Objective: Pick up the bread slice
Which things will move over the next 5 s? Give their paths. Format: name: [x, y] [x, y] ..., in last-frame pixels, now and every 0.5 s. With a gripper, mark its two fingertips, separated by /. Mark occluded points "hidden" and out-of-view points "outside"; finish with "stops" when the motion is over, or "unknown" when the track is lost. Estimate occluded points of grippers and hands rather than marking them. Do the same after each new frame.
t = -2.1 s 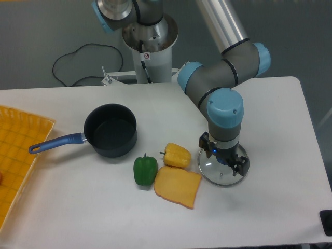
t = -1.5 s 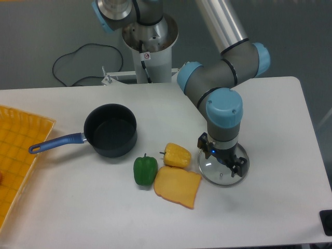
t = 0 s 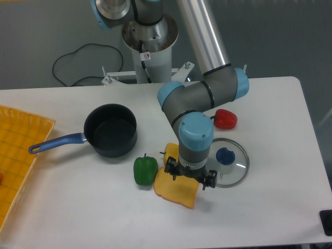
gripper: [205, 187]/[178, 178] [195, 189]/[169, 180] [194, 189]/[168, 181] [191, 190]/[165, 181] [190, 191]/[165, 182] [194, 191]/[169, 180] [200, 192]/[175, 180] [195, 198]/[171, 184] [200, 198]/[176, 183] stops

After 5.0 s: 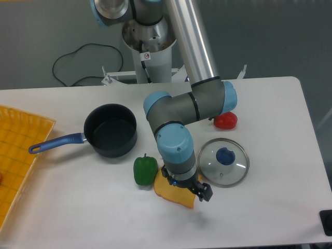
gripper: [202, 198]/[177, 184] [201, 198]/[177, 184] [201, 199]/[176, 185] [193, 200]/[169, 185] [195, 198]/[171, 183] [194, 197]/[171, 183] [193, 198]/[169, 183] [190, 199]/[167, 183] [188, 194]/[165, 180] stops

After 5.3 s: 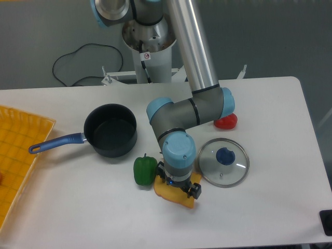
bread slice: [177, 186] [178, 187] [179, 187] [179, 187] [179, 187] [179, 187] [178, 187] [178, 186] [172, 184] stops
green bell pepper: [145, 171] [145, 171] [145, 171] [145, 171] [145, 171] [145, 171] [145, 171] [145, 171] [140, 167] stops
gripper: [189, 195]/[166, 181] [191, 195]/[168, 181] [191, 196]/[168, 182] [191, 197]/[168, 182] [191, 196]/[168, 182] [191, 196]/[168, 182] [189, 195]/[166, 181] [186, 194]/[169, 184] [180, 191]/[178, 190] [183, 194]/[177, 191] [193, 194]/[169, 180]

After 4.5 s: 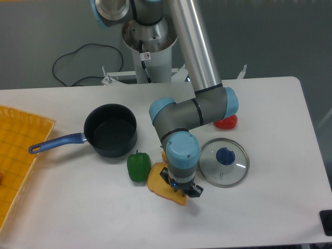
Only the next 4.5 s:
bread slice: [170, 183] [170, 183] [170, 183] [170, 183] [170, 183] [171, 183] [173, 183] [177, 182] [181, 181] [184, 177]
gripper: [183, 194]/[177, 191] [193, 194]/[169, 180] [186, 190]/[163, 177] [181, 190]/[158, 177] [180, 191]/[158, 177] [179, 191]/[159, 179] [172, 187]/[169, 186] [175, 189]/[175, 189] [179, 188]/[179, 188] [181, 177]/[181, 177]

